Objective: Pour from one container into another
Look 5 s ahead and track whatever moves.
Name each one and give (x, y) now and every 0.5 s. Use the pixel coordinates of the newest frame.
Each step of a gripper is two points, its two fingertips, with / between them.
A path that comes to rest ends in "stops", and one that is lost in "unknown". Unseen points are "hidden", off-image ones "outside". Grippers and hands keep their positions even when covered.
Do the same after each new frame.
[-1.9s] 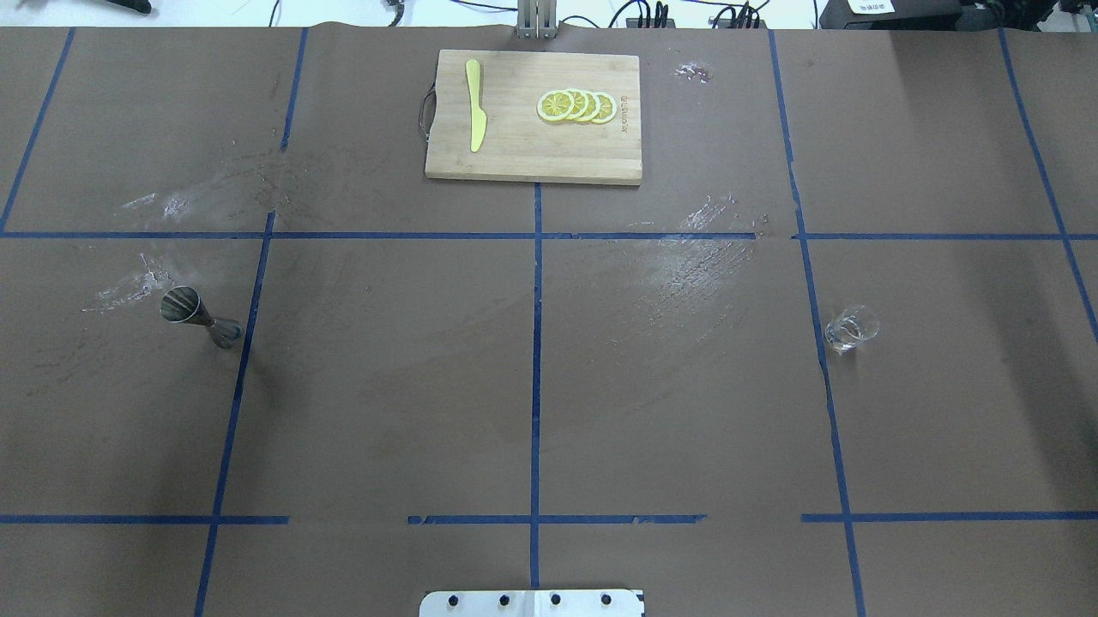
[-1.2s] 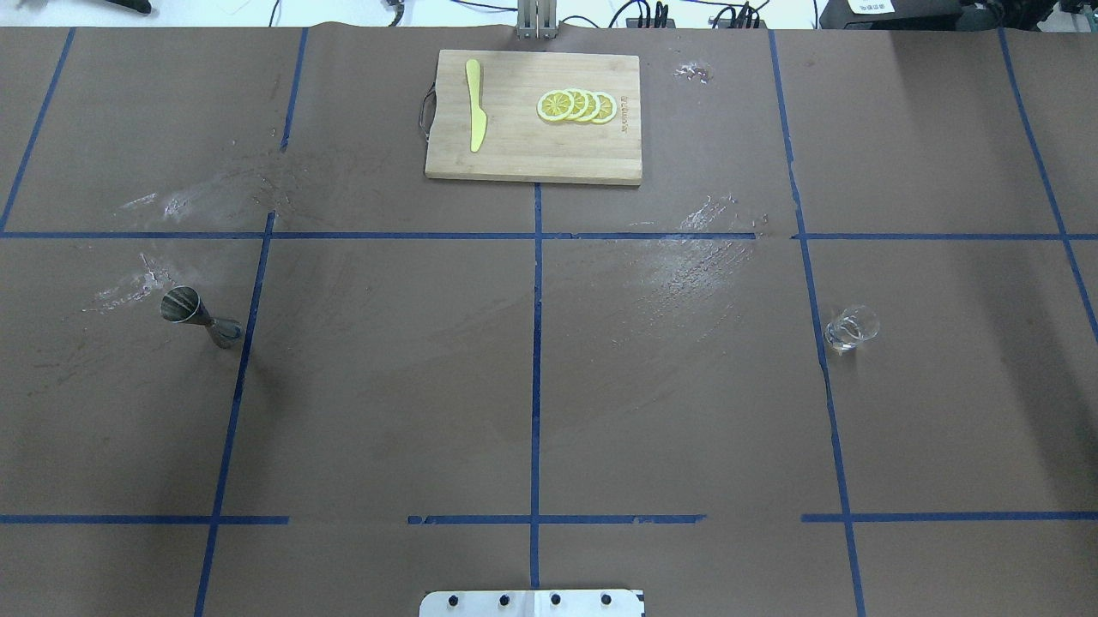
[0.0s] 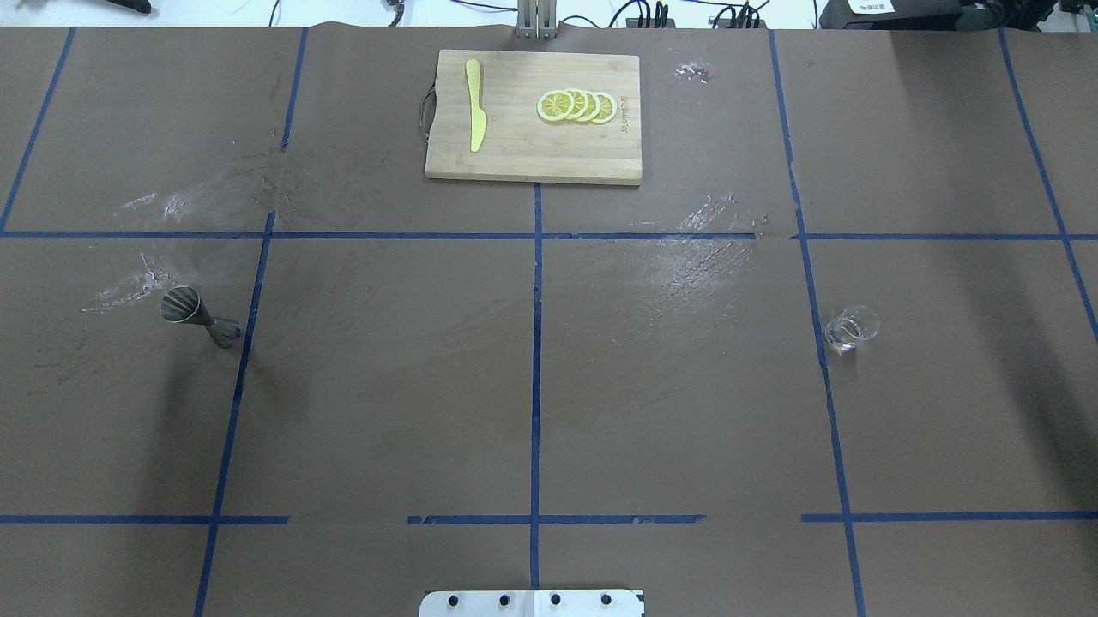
robot's left gripper: outside outside (94, 169)/(159, 186) (120, 229)/(190, 236) (121, 267)/(193, 273) (143, 299)/(212, 305) (173, 314)/(239, 321) (181, 319)/(246, 327) (179, 321)/(241, 328) (192, 318)/(234, 322) (198, 317)/(231, 321)

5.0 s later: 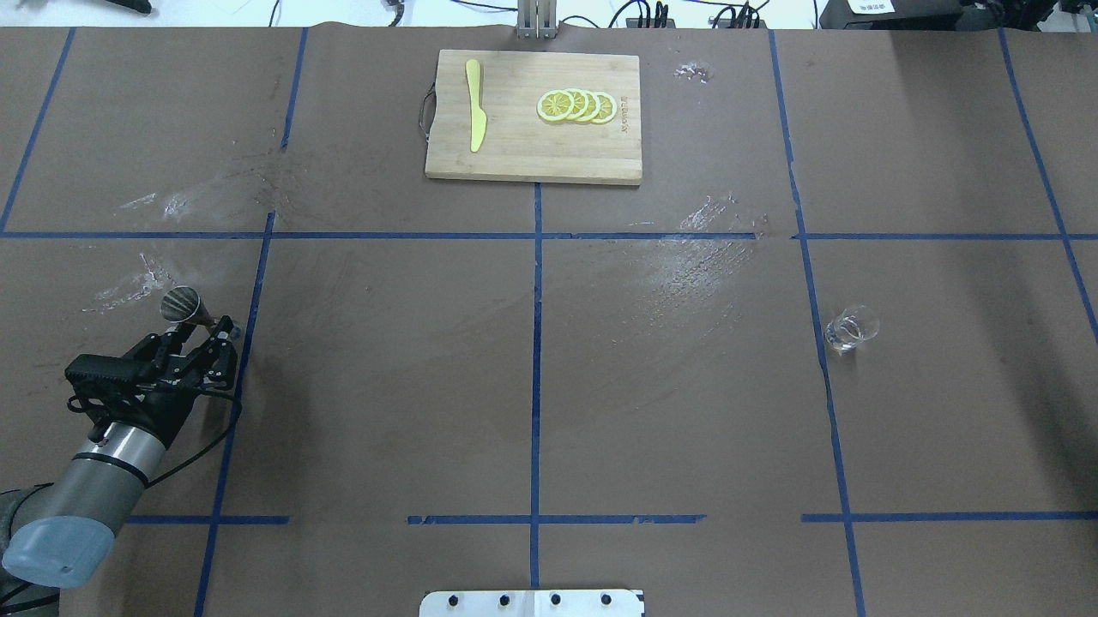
steel jigger: (201, 317) (201, 317) (202, 315) (215, 312) (246, 308) (282, 303) (352, 282) (419, 265) (480, 255) (538, 245) (544, 251)
robot's left gripper: (198, 317)/(231, 321) (195, 316)/(228, 320) (201, 316)/(226, 318) (208, 312)/(222, 314) (221, 303)/(235, 305) (295, 306)/(308, 312) (374, 296)/(385, 306) (431, 256)/(438, 270) (512, 245)/(517, 260) (533, 249)/(539, 263) (539, 254)/(544, 268)
robot's right gripper: outside outside outside outside outside outside outside outside outside (962, 199)/(1033, 201) (874, 259)/(947, 259)

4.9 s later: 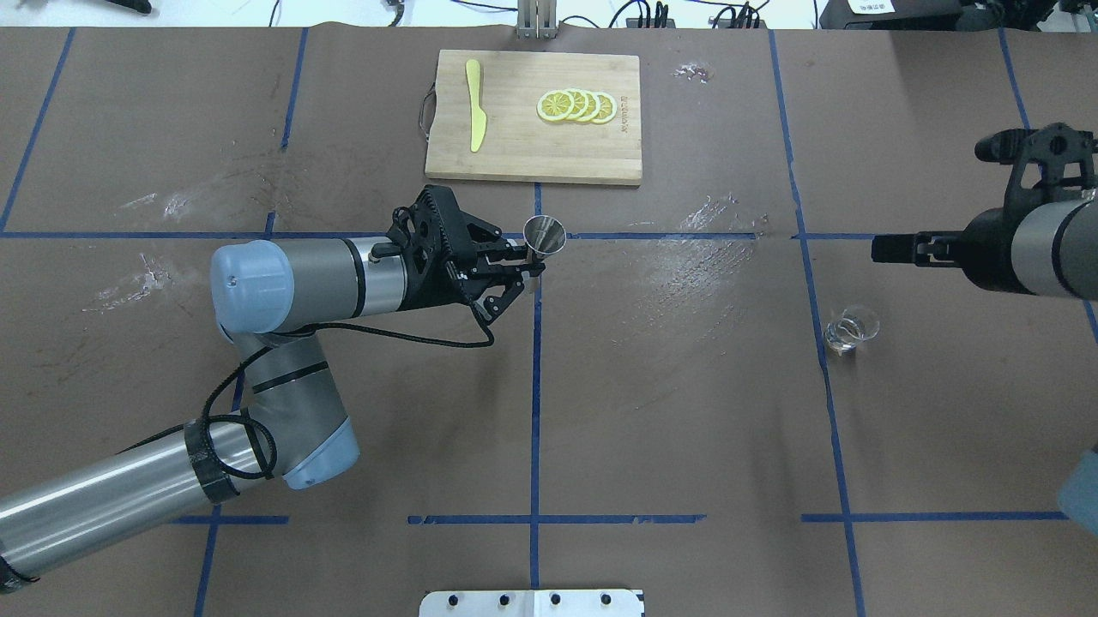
small clear glass cup: (851, 329) (851, 329) (851, 329) (851, 329) (851, 329) (851, 329) (851, 329) (851, 329) (851, 325) (849, 307) (848, 289)
robot's right gripper: (879, 248)/(953, 249) (871, 268)/(941, 265) (844, 269)/(914, 263) (836, 289)/(904, 280) (834, 316)/(901, 306) (818, 333)/(883, 322) (809, 332)/(868, 323) (818, 328)/(864, 321) (824, 324)/(857, 319) (817, 319)/(850, 314) (823, 288)/(856, 279)

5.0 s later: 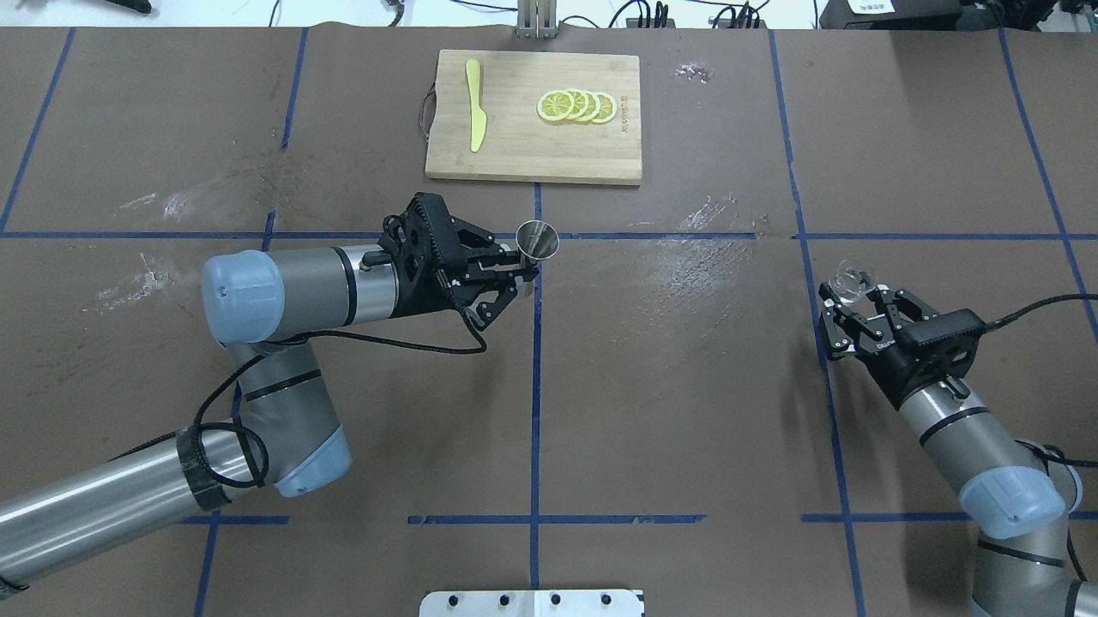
small clear glass cup: (848, 288) (816, 218) (771, 162) (702, 182) (655, 200) (613, 218) (600, 222) (593, 219) (592, 213) stops
robot's right gripper: (824, 284)/(857, 275) (802, 227)/(835, 214) (744, 174)/(781, 160) (683, 189)/(722, 173) (610, 220)/(649, 200) (598, 228)/(634, 206) (596, 229)/(630, 205) (593, 227)/(623, 201) (598, 221)/(624, 193) stops

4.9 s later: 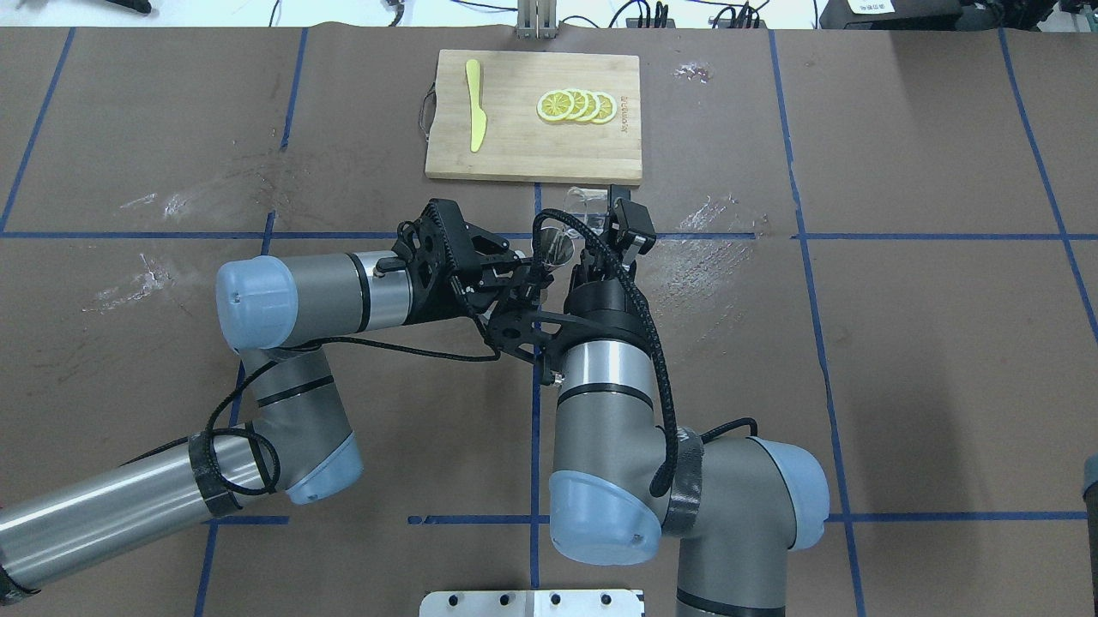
small clear glass cup: (590, 209) (589, 214) (588, 214) (587, 214) (586, 213) (576, 206) (567, 195) (564, 185) (618, 190) (673, 194) (717, 210)
robot's right gripper: (597, 220)/(617, 190) (598, 222)/(614, 192) (598, 222)/(612, 191) (599, 221)/(611, 190) (600, 221)/(610, 189) (590, 215)/(600, 183) (572, 205)/(588, 172) (565, 195)/(593, 160) (588, 187)/(631, 163) (639, 201)/(685, 189) (700, 221)/(744, 213)

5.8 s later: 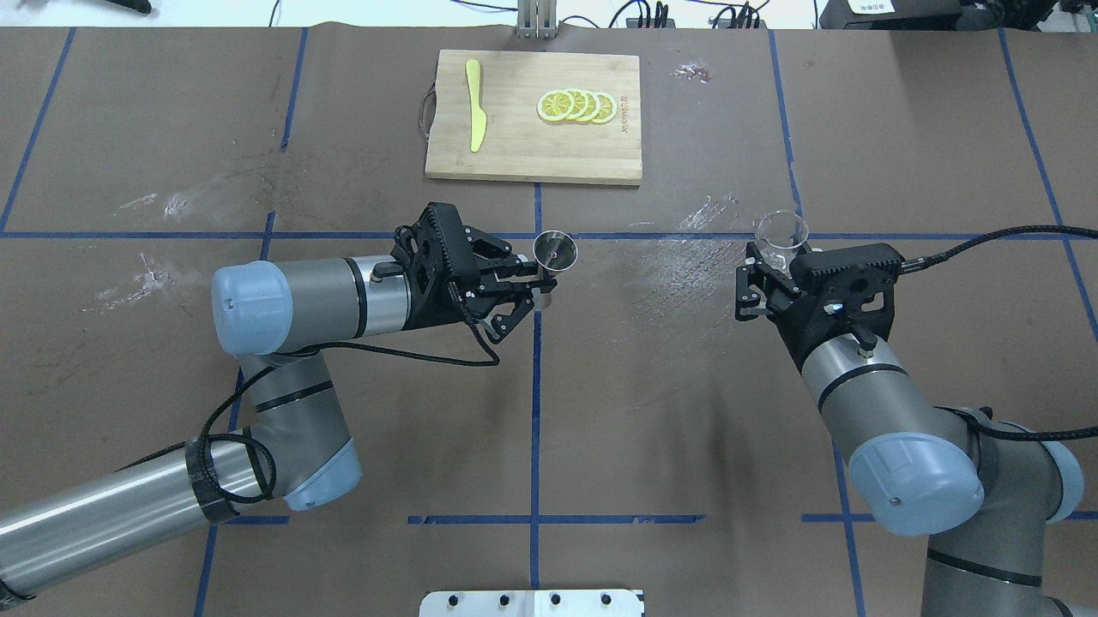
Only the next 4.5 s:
steel jigger: (552, 266) (551, 268) (551, 274) (541, 276) (461, 275) (381, 275) (278, 265) (161, 252) (113, 271) (117, 317)
small clear glass cup: (781, 240) (827, 285) (837, 303) (835, 305) (830, 301) (826, 297) stops
robot's left gripper: (550, 269)/(556, 284) (550, 271)/(555, 286) (550, 276)/(555, 291) (549, 278)/(555, 292) (531, 274)/(538, 289) (437, 269)/(443, 283) (288, 285)/(295, 299) (172, 247)/(182, 257) (124, 266)/(137, 273) (128, 315)/(143, 319)
robot's right gripper: (766, 255)/(805, 249) (800, 275)/(836, 271) (815, 296)/(849, 291) (812, 296)/(846, 290) (804, 292)/(839, 286) (801, 291)/(836, 285) stops

